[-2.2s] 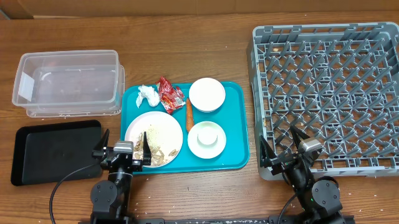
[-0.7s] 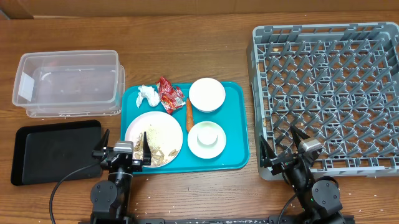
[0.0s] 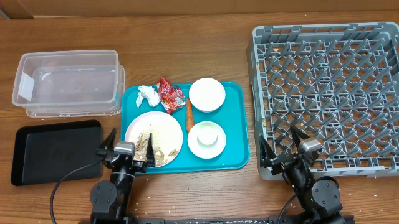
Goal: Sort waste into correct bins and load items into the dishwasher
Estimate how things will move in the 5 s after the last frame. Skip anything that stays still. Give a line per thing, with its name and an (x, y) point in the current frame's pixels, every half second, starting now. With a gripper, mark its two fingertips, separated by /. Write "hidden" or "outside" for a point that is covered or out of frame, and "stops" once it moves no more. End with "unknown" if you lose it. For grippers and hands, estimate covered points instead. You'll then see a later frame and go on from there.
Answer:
white cup: (207, 136) (207, 136) (207, 136) (207, 136) (207, 136) hidden hidden hidden (269, 115) (293, 108) (285, 113)
left gripper: (115, 129)/(151, 133) (133, 124)/(167, 144) (135, 120)/(170, 131) (161, 133)/(168, 134) (138, 119)/(145, 124) (136, 123)/(143, 127) stops
right gripper: (261, 137)/(292, 126) (256, 143)/(286, 129) (265, 138)/(299, 131) (237, 128)/(246, 125) (203, 148)/(204, 135) (200, 144)/(208, 129) (201, 139)/(209, 126) (213, 133)/(221, 119) (267, 121)/(273, 106) (294, 110)/(297, 93) (285, 97)/(288, 77)

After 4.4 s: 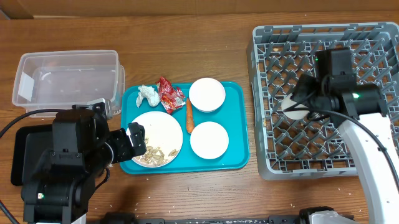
white cup: (295, 106) (287, 112) (281, 116) hidden (281, 116) hidden hidden hidden (281, 116) stops
white bowl: (209, 140) (209, 140) (209, 140) (209, 140) (209, 140) (243, 114) (286, 81) (311, 69) (331, 61) (320, 64) (313, 72)
left gripper: (136, 123)/(143, 128) (137, 123)/(145, 128) (140, 123)/(148, 127) (148, 123)/(155, 129) (143, 137)/(147, 140) stops
right gripper: (295, 113)/(299, 96) (287, 99)/(290, 80) (271, 98)/(273, 77) (235, 134)/(235, 119) (223, 138)/(231, 133) (253, 116)/(261, 114) (294, 89)/(299, 86) (314, 76)/(320, 73) (330, 67)/(336, 63) (324, 73)/(331, 67) (306, 80)/(309, 61)

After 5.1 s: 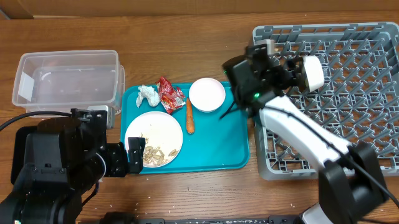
white bowl: (312, 73) (312, 73) (312, 73) (312, 73) (312, 73) (308, 75) (304, 76) (303, 77) (302, 77) (301, 79) (300, 81)
pale pink bowl: (207, 95) (207, 95) (207, 95) (208, 95) (228, 71) (290, 56) (368, 53) (369, 59) (365, 62) (359, 63) (352, 63)
right gripper: (297, 82)/(299, 59) (232, 96)/(240, 85) (213, 102)/(223, 99) (217, 103)/(224, 101) (239, 78)/(244, 75) (298, 63)/(302, 60) (371, 61)/(375, 56) (373, 61)/(377, 58) (369, 63)/(373, 59) (347, 62)/(350, 51) (323, 62)/(325, 43)

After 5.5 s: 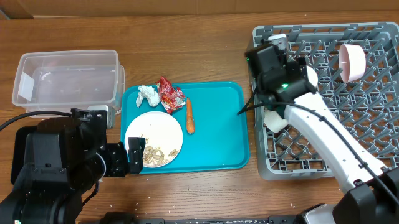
pale pink bowl: (352, 63) (352, 63) (351, 63) (339, 66) (331, 68) stops
left gripper: (142, 138)/(145, 141) (142, 138)/(145, 141) (142, 138)/(145, 141) (142, 138)/(145, 141) (142, 138)/(145, 141) (142, 138)/(145, 141) (142, 138)/(145, 141) (142, 132)/(148, 135) (155, 121)/(163, 130) (170, 120)/(184, 127) (178, 119)/(194, 123)
right gripper: (304, 75)/(304, 58) (345, 63)/(350, 50) (347, 63)/(355, 52) (318, 81)/(322, 64) (280, 100)/(281, 81) (225, 121)/(228, 106) (196, 128)/(200, 115) (222, 128)/(222, 107) (239, 130)/(239, 104) (245, 130)/(246, 102) (245, 130)/(247, 102)

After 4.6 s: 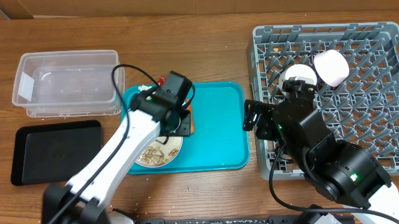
carrot: (190, 116) (190, 116) (190, 116) hidden (89, 147) (82, 167) stops
left gripper: (172, 121)/(188, 126) (179, 118)/(196, 122) (185, 117)/(195, 119) (137, 125)/(146, 128) (89, 138)/(97, 140) (70, 141)/(87, 142) (157, 93)/(176, 98) (162, 98)/(179, 101) (166, 101)/(179, 103) (162, 91)/(170, 94) (120, 79)/(133, 80)

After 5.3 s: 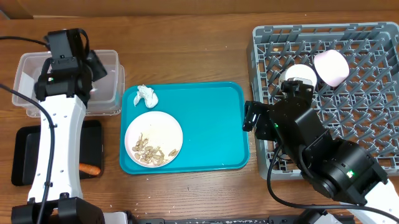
crumpled white napkin: (146, 96) hidden hidden hidden hidden hidden (84, 83) stops
pale pink plate: (153, 139) (153, 139) (153, 139) (153, 139) (153, 139) (153, 139) (149, 138) (139, 137) (123, 136) (80, 136) (74, 133)
peanut shells and rice: (153, 150) (153, 150) (153, 150) (153, 150) (153, 150) (153, 150) (148, 149) (136, 148) (120, 148) (82, 152) (71, 158)
left gripper: (74, 80)/(92, 79) (128, 91)/(144, 93) (144, 90)/(155, 93) (133, 85)/(146, 87) (112, 85)/(132, 86) (153, 118)/(170, 123) (174, 138)/(187, 144) (166, 138)/(175, 142) (149, 134)/(154, 137) (98, 119)/(102, 121) (74, 116)/(78, 119)

